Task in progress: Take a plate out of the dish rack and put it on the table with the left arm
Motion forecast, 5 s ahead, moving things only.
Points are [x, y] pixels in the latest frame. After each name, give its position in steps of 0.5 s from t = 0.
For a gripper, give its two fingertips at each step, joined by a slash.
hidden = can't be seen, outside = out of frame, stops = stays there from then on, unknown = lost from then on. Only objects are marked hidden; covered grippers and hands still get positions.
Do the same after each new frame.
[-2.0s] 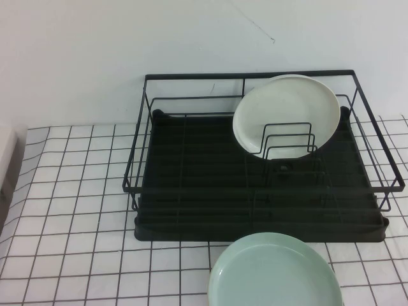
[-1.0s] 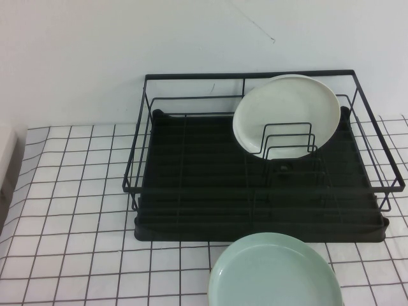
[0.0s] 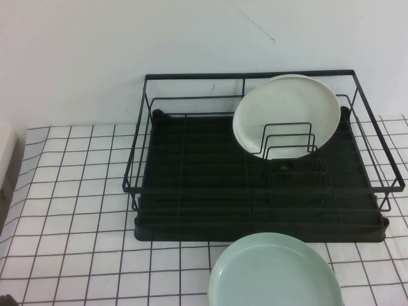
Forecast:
robot's left gripper: outside outside [47, 240]/[47, 240] [117, 145]/[117, 145] [159, 98]/[159, 98] [208, 71]/[223, 78] [223, 78]/[235, 87] [223, 83]/[235, 94] [237, 91]/[249, 103] [233, 91]/[243, 101] [236, 81]/[246, 91]

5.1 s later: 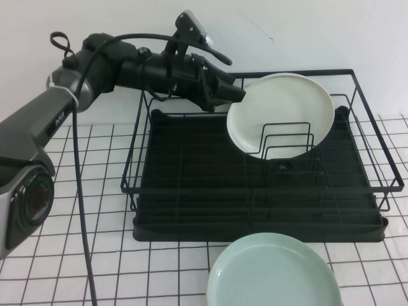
white plate: [280, 116] [281, 117] [283, 117] [287, 116] [290, 116] [294, 109] [298, 97] [299, 75] [291, 78] [278, 98] [272, 121]
robot's left gripper: [237, 78]/[246, 88] [237, 83]/[247, 94] [242, 93]/[251, 104] [253, 93]/[262, 105] [253, 91]/[256, 94] [254, 89]/[257, 92] [260, 67]/[263, 70] [261, 36]/[263, 38] [262, 21]/[262, 21] [246, 33]/[246, 33] [254, 68]/[254, 68]

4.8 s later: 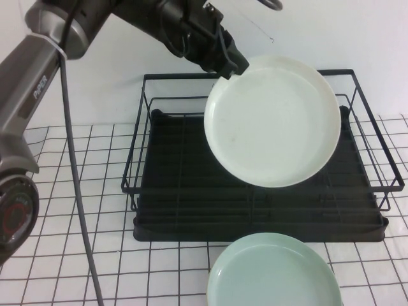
white plate: [272, 121] [271, 120] [273, 162] [275, 205] [279, 253] [273, 277] [274, 281] [276, 289] [275, 296] stops
robot's left gripper: [250, 56]/[250, 56] [250, 53]/[250, 53] [278, 45]/[279, 45] [233, 124]/[233, 124] [227, 197]/[228, 197] [230, 220]/[231, 220] [230, 226]/[230, 226] [234, 233]/[235, 233] [224, 235]/[249, 247] [234, 201]/[240, 205] [176, 195]/[177, 195]

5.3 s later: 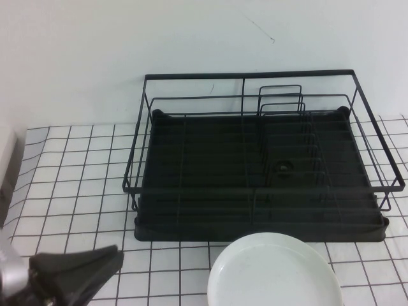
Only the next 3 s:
robot's left gripper: [126, 237]/[126, 237] [110, 246]/[110, 246] outside outside outside stops

